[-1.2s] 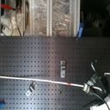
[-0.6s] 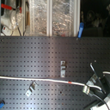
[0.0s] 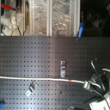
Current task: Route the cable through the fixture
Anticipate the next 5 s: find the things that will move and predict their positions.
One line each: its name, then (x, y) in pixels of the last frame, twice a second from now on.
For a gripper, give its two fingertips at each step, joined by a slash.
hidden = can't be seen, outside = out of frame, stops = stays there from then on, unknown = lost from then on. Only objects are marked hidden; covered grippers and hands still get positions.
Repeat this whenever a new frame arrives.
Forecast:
white cable with red mark: (53, 79) (51, 78) (47, 76) (46, 76) (46, 76) (46, 77) (49, 77) (50, 76) (48, 76) (47, 76) (46, 76)
robot's right gripper: (98, 90)/(99, 89) (93, 87)/(94, 87) (88, 80)/(89, 80) (85, 83)/(86, 83) (87, 88)/(88, 89) (87, 89)/(88, 89) (95, 88)/(96, 88) (95, 82)/(95, 81) (87, 80)/(88, 79) (90, 79)/(90, 78) (89, 78)/(89, 77)

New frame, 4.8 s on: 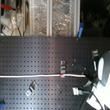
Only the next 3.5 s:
white cable with red mark: (46, 76) (45, 75) (44, 77) (44, 77) (44, 78) (44, 78) (44, 78) (44, 80)
robot's right gripper: (89, 79)/(90, 78) (87, 79)/(88, 78) (87, 79)/(87, 78) (87, 79)/(87, 77) (85, 78)/(85, 77) (86, 78)/(85, 77) (86, 80)/(85, 79) (86, 82)/(86, 81)

